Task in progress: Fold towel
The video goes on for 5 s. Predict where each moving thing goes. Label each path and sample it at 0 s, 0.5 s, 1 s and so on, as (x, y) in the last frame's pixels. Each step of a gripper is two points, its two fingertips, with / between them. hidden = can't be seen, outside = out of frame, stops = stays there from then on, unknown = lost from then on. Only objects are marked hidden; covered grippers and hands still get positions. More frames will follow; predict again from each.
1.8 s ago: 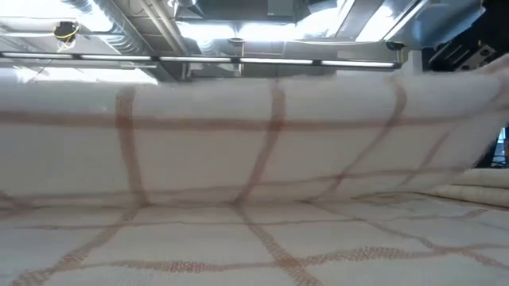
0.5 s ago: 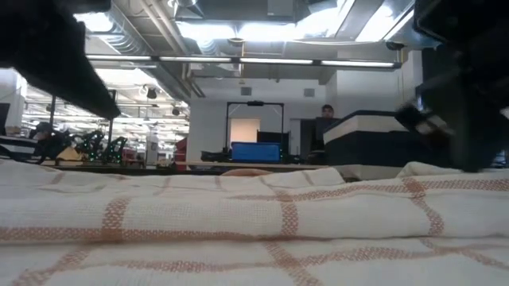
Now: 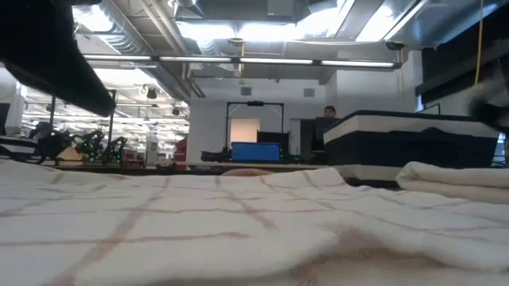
robot's left gripper: (112, 111)/(114, 107) outside outside outside outside outside (7, 131)/outside outside outside outside outside
robot's right gripper: outside (463, 61)/(415, 87) (418, 120)/(381, 124) (410, 195)/(384, 191) (442, 116)/(409, 125) (369, 89)/(356, 92) (355, 91)/(345, 95) (369, 89)/(351, 103) (337, 83)/(329, 93) (396, 108)/(367, 118) (448, 161)/(404, 163)

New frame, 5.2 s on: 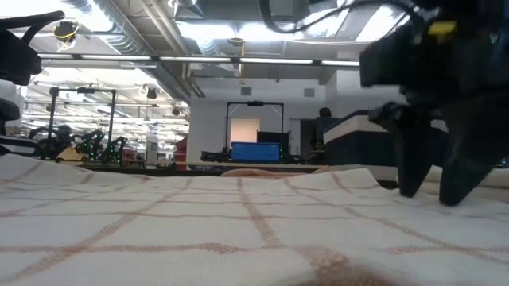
white checked towel: (251, 222) (251, 222) (250, 222) (250, 221) (249, 222) (247, 224) (247, 224) (247, 224) (247, 224) (242, 207) (227, 165)
robot's right gripper: (446, 180)/(406, 176) (437, 209)/(403, 199) (422, 207)/(406, 202) (412, 204)/(410, 203) (448, 202)/(413, 195) (432, 162)/(394, 160) (434, 172)/(395, 168) (429, 161)/(390, 160) (434, 194)/(395, 187) (425, 208)/(411, 204) (405, 154)/(404, 153)

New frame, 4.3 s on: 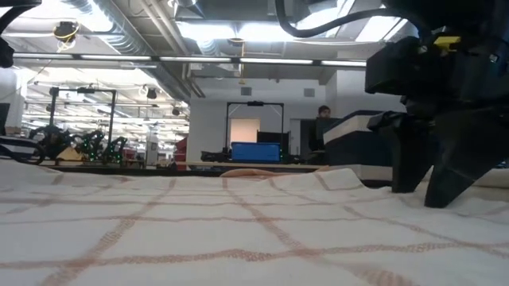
white checked towel: (248, 224) (233, 182) (218, 139) (203, 97) (216, 133) (229, 165) (240, 185) (243, 190) (243, 191) (241, 192) (239, 193)
robot's left gripper: outside outside outside outside outside outside (16, 126)/(14, 129) (61, 92)/(56, 93) (143, 151)/(138, 151) (195, 160)/(193, 165) (186, 179)/(182, 187)
robot's right gripper: (437, 209)/(403, 200) (417, 200)/(415, 199) (381, 84)/(380, 84) (381, 6)/(381, 6) outside (419, 144)/(418, 144) (393, 144)/(390, 144) (445, 130)/(426, 131) (448, 149)/(419, 148) (460, 177)/(429, 172) (451, 187)/(414, 179)

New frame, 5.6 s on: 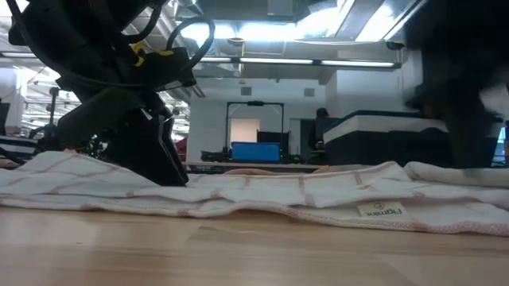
white checked towel: (237, 194) (237, 194) (237, 192) (241, 190) (247, 187) (238, 171) (222, 149) (214, 157) (193, 171) (188, 173) (161, 165)
robot's left gripper: (185, 180)/(182, 187) (186, 179)/(184, 186) (188, 178)/(186, 185) (187, 179)/(185, 185) (201, 175)/(195, 179) (209, 197)/(203, 207) (197, 161)/(185, 168) (208, 191)/(198, 202) (230, 148)/(218, 156) (134, 192)/(119, 202) (150, 186)/(135, 193)
robot's right gripper: outside/(474, 155) (478, 185)/(420, 158) (431, 206)/(382, 173) (392, 203)/(378, 192) (418, 159)/(414, 156) (372, 70)/(370, 68) (278, 11)/(277, 10) (314, 18)/(312, 16) outside outside (170, 43)/(170, 42)

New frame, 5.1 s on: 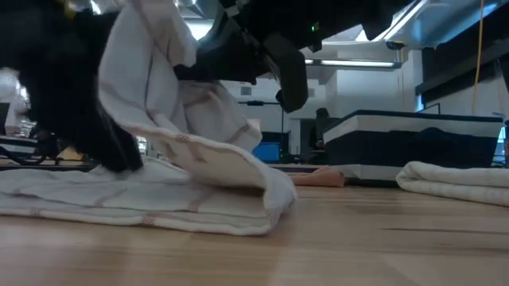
white checked towel: (155, 163) (147, 163) (141, 169) (136, 175) (131, 180) (131, 180) (129, 182) (126, 185) stops
robot's left gripper: (140, 170)/(126, 174) (88, 173)/(75, 178) (66, 121)/(49, 113) (134, 23)/outside (135, 84)/(126, 65) (153, 130)/(147, 117) (157, 143)/(159, 142) (97, 132)/(104, 137) (106, 95)/(108, 89) (33, 135)/(26, 121) (25, 167)/(22, 159)
robot's right gripper: (170, 47)/(169, 46) (167, 75)/(166, 74) (133, 56)/(139, 45) (133, 78)/(142, 75) (154, 52)/(161, 52) (255, 111)/(248, 112) (241, 179)/(237, 169) (244, 182)/(238, 172) (244, 183)/(238, 174) (245, 161)/(238, 155) (250, 157)/(243, 152)

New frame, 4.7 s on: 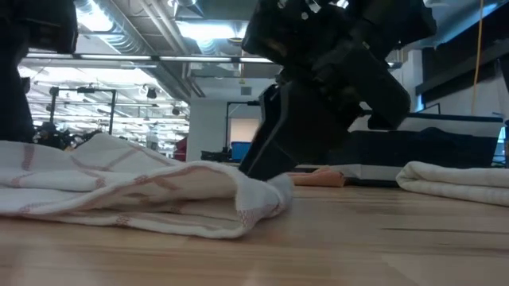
white checked towel: (127, 189) (123, 188) (116, 186) (103, 185) (99, 184) (99, 184) (100, 191) (106, 192) stops
robot's left gripper: (28, 148)/(25, 135) (23, 162)/(22, 160) (10, 153)/(10, 152) outside outside (90, 116)/(93, 109) (70, 184)/(82, 183) (93, 140)/(97, 134) (164, 98)/(161, 87) (207, 110)/(205, 101) (196, 145)/(188, 129)
robot's right gripper: (246, 153)/(239, 149) (248, 155)/(242, 151) (248, 155)/(241, 150) (248, 155)/(242, 151) (248, 152)/(241, 148) (129, 84)/(148, 98) (149, 194)/(162, 188) (186, 58)/(192, 74) (342, 79)/(319, 94) (358, 96)/(330, 108) (343, 142)/(327, 141)

